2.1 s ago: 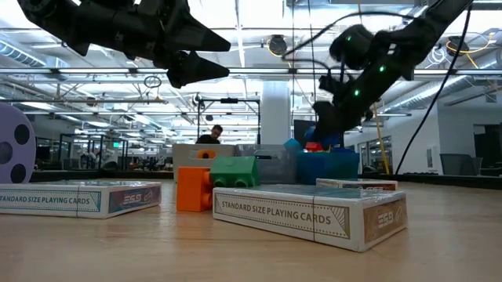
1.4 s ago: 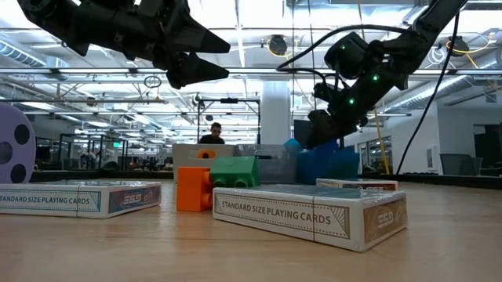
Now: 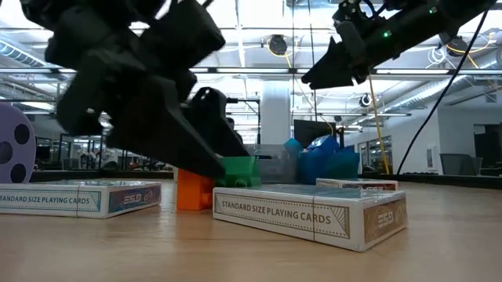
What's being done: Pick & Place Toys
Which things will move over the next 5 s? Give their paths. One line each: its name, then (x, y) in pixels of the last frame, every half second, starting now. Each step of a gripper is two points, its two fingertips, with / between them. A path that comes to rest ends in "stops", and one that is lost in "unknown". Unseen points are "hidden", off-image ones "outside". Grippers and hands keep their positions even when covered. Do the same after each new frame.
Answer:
green toy block: (236, 172) (270, 186) (271, 186) (271, 186) (282, 183) (271, 50) (268, 51) (265, 52) (283, 66) (301, 80) (326, 115)
orange toy block: (195, 188) (225, 186) (227, 186) (187, 181) (181, 180) stops
robot's left gripper: (249, 153)/(224, 163) (241, 156)/(248, 169) (264, 148)/(254, 159) (275, 187)/(263, 199) (278, 184)/(274, 187) (264, 56)/(269, 60) (255, 52)/(259, 57) (254, 54)/(258, 60) (255, 55)/(259, 61) (244, 37)/(250, 40) (242, 51)/(249, 53)
robot's right gripper: (305, 80)/(312, 86) (302, 75)/(310, 82) (302, 75)/(310, 82) (303, 75)/(310, 82) (303, 75)/(310, 82) (302, 72)/(309, 84) (281, 39)/(282, 63) (262, 39)/(263, 67) (262, 46)/(262, 54) (279, 46)/(279, 53) (328, 108)/(332, 108)

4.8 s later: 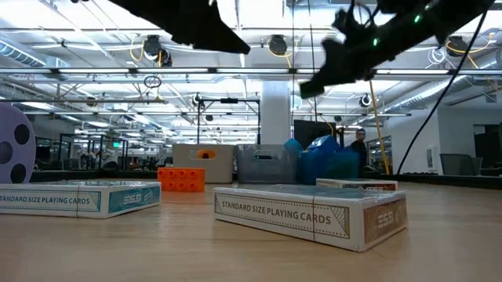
green toy block: (312, 89) (335, 133) (337, 143) (335, 147) stops
orange toy block: (181, 179) (181, 179) (181, 179) (181, 179) (179, 178) (155, 183) (202, 137) (261, 38) (260, 42) (258, 45) (276, 72)
robot's left gripper: (242, 46)/(248, 48) (242, 58)/(249, 60) (245, 65)/(251, 65) (208, 122)/(211, 124) (180, 168)/(173, 173) (177, 185)/(170, 191) (225, 138)/(224, 137) (274, 25)/(277, 16) (274, 25)/(277, 15) (274, 28)/(277, 19) (240, 17)/(243, 3)
robot's right gripper: (308, 84)/(311, 84) (330, 126)/(334, 126) (327, 138)/(336, 139) (316, 102)/(326, 106) (314, 83)/(322, 89) (313, 80)/(322, 87) (309, 69)/(314, 78) (295, 55)/(293, 63) (246, 42)/(246, 56) (244, 39)/(244, 45) (263, 72)/(263, 78)

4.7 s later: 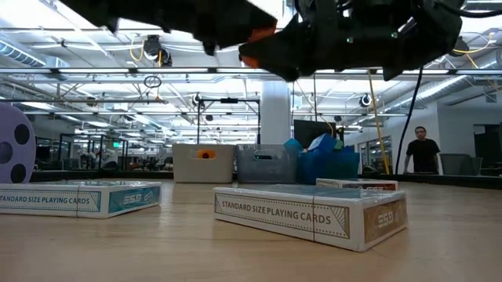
orange toy block: (257, 47) (289, 88) (311, 124) (311, 143) (309, 147) stops
red-brown playing card box: (357, 187) (357, 187) (357, 187) (357, 187) (357, 187) (357, 187) (370, 187) (381, 186) (381, 186) (379, 186) (364, 187)
robot's left gripper: (269, 31)/(273, 21) (238, 32)/(241, 22) (240, 49)/(246, 40) (239, 52)/(244, 43) (239, 53)/(244, 44) (238, 55)/(243, 46) stops
robot's right gripper: (246, 47)/(245, 53) (282, 88)/(286, 88) (304, 135)/(311, 135) (297, 132)/(309, 132) (286, 76)/(294, 81) (313, 123)/(300, 125) (397, 176)/(365, 182) (375, 138)/(354, 148) (389, 152)/(389, 151) (390, 177)/(390, 177) (313, 163)/(313, 163)

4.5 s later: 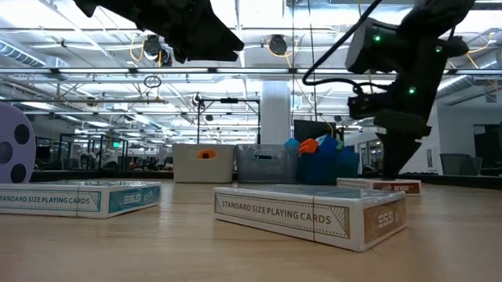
red-brown playing card box: (379, 186) (364, 187) (353, 188) (353, 188) (354, 187) (324, 134) (292, 81) (285, 87) (273, 115) (260, 143) (266, 155)
robot's left gripper: (237, 57)/(243, 47) (237, 57)/(243, 47) (236, 60)/(242, 50) (236, 60)/(242, 50) (236, 60)/(242, 50) (255, 69)/(266, 53) (277, 86)/(288, 69) (275, 61)/(278, 57) (247, 88)/(250, 89) (261, 129)/(264, 132) (253, 127)/(264, 136)
robot's right gripper: (390, 177)/(390, 177) (313, 163)/(313, 163) (340, 142)/(316, 146) (375, 193)/(343, 181) (385, 206)/(362, 198) (314, 125)/(309, 108) (300, 97)/(300, 79) (298, 90)/(299, 76) (303, 70)/(311, 61) (306, 78)/(313, 68) (307, 79)/(313, 69)

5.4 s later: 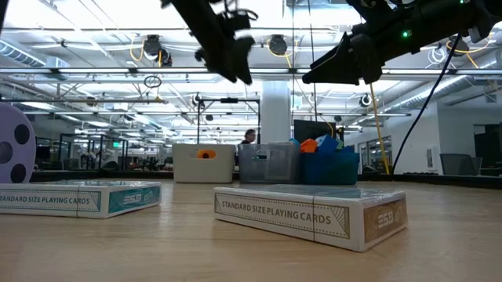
teal playing card box: (75, 199) (75, 199) (75, 199) (75, 199) (155, 193) (224, 188) (206, 186) (216, 186) (239, 186) (271, 187) (296, 187)
robot's left gripper: (237, 84)/(250, 86) (258, 87)/(260, 67) (247, 152)/(210, 137) (122, 167)/(113, 165) (170, 178)/(170, 178) (243, 162)/(245, 161) (186, 179)/(177, 186) (284, 162)/(286, 161) (172, 149)/(171, 152) (202, 176)/(202, 176) (239, 187)/(241, 187)
robot's right gripper: (307, 79)/(313, 68) (306, 77)/(311, 69) (305, 74)/(311, 67) (306, 76)/(311, 69) (305, 76)/(311, 70) (305, 72)/(308, 71) (306, 74)/(309, 74) (306, 75)/(309, 74) (310, 84)/(312, 81) (311, 106)/(308, 111) (299, 139)/(297, 144)

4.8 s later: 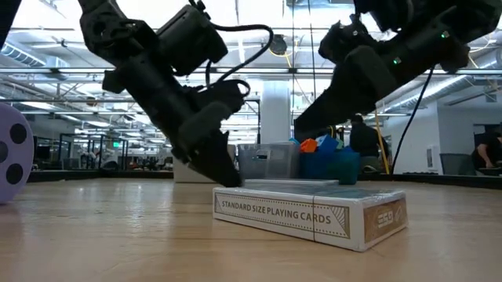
teal playing card box: (290, 187) (305, 187) (320, 186) (329, 186) (328, 177) (325, 154) (322, 131) (319, 110) (316, 92) (313, 75) (313, 69)
robot's left gripper: (241, 187)/(242, 187) (238, 188)/(239, 188) (238, 188)/(239, 188) (238, 188)/(239, 188) (238, 187)/(240, 188) (270, 155)/(273, 153) (292, 118)/(303, 95) (294, 110)/(307, 81) (296, 110)/(309, 80) (304, 80)/(310, 46) (303, 79)/(308, 45)
robot's right gripper: (301, 121)/(300, 127) (345, 157)/(311, 172) (352, 165)/(332, 159) (336, 174)/(334, 166) (353, 197)/(347, 189) (352, 182)/(339, 173) (334, 127)/(326, 106) (334, 121)/(329, 98) (329, 103)/(333, 81) (321, 94)/(325, 74) (320, 86)/(327, 65)

